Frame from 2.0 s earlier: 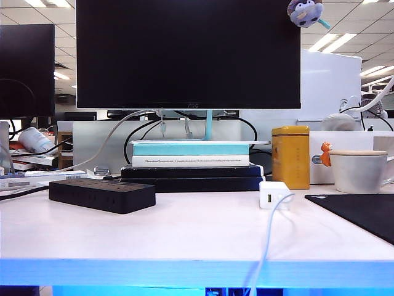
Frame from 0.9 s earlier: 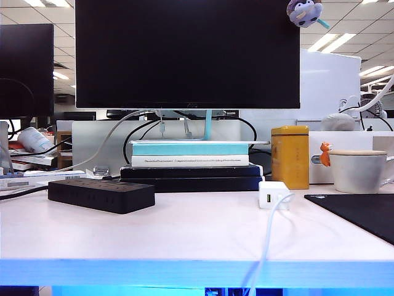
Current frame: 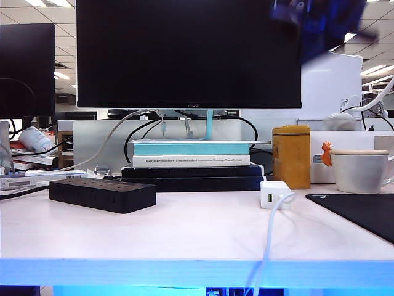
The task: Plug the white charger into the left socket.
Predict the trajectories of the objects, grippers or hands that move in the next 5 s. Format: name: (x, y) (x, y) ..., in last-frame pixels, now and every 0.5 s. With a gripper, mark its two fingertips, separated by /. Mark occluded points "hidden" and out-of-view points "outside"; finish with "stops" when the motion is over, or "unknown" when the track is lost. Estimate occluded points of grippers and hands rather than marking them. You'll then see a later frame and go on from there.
white charger with cable: (275, 195) (275, 195) (274, 195) (272, 195) (261, 195) (261, 195) (239, 151) (188, 52) (165, 4) hidden hidden
robot's right gripper: (295, 75)/(295, 75) (257, 158)/(303, 171) (253, 185)/(301, 196) (260, 186)/(284, 192) (244, 179)/(283, 192) (243, 184)/(282, 192) (242, 192)/(266, 198) (174, 62)/(184, 86) outside outside outside

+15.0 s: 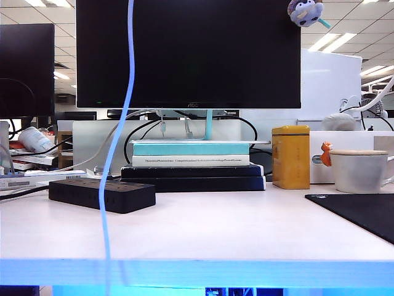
white charger with cable: hidden hidden (145, 5) (133, 53) (141, 95) (130, 121) (115, 92) (113, 92) (114, 92) (118, 101) (129, 122)
robot's left gripper: outside outside outside outside outside (25, 34)/(61, 22) (63, 79)/(96, 65) (76, 87)/(107, 71) (82, 87)/(112, 70) (86, 87)/(115, 69) (75, 86)/(109, 74)
robot's right gripper: outside outside outside (119, 38)/(137, 52) (129, 80)/(147, 91) (118, 106)/(136, 116) (106, 73)/(124, 85) (100, 71)/(117, 84) (102, 73)/(119, 85) (103, 80)/(120, 92) (119, 110)/(136, 119)

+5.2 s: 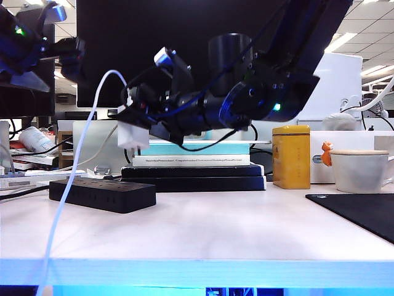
white charger with cable: (134, 131) (128, 149) (119, 157) (126, 161) stops
robot's left gripper: (50, 88)/(90, 84) (48, 89)/(89, 86) (48, 89)/(89, 86) (48, 89)/(89, 86) (46, 98)/(87, 94) (59, 113)/(97, 107) (97, 106)/(99, 105) (111, 116)/(113, 115) (123, 130)/(125, 129) (120, 132)/(122, 131) (125, 134)/(127, 133)
robot's right gripper: (120, 117)/(137, 126) (115, 128)/(133, 136) (108, 141)/(126, 148) (113, 147)/(131, 154) (111, 151)/(130, 158) (112, 152)/(130, 159) stops

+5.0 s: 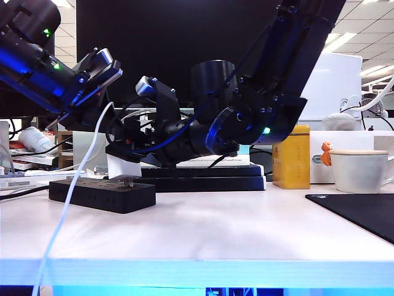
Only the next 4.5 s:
white charger with cable: (124, 162) (127, 161) (128, 161) (129, 161) (131, 161) (134, 161) stops
robot's left gripper: (126, 134)/(128, 133) (131, 134)/(133, 132) (133, 134)/(134, 133) (137, 137)/(139, 135) (139, 133)/(141, 132) (140, 117)/(141, 115) (137, 126)/(139, 125) (139, 133)/(141, 131) (139, 136)/(141, 134) (136, 137)/(137, 135)
robot's right gripper: (110, 153)/(129, 157) (116, 153)/(134, 158) (118, 155)/(136, 159) (120, 157)/(138, 161) (122, 157)/(139, 160) (126, 157)/(143, 158) (127, 156)/(145, 158) (129, 158)/(146, 160) (130, 160)/(148, 160) (125, 164)/(144, 163)

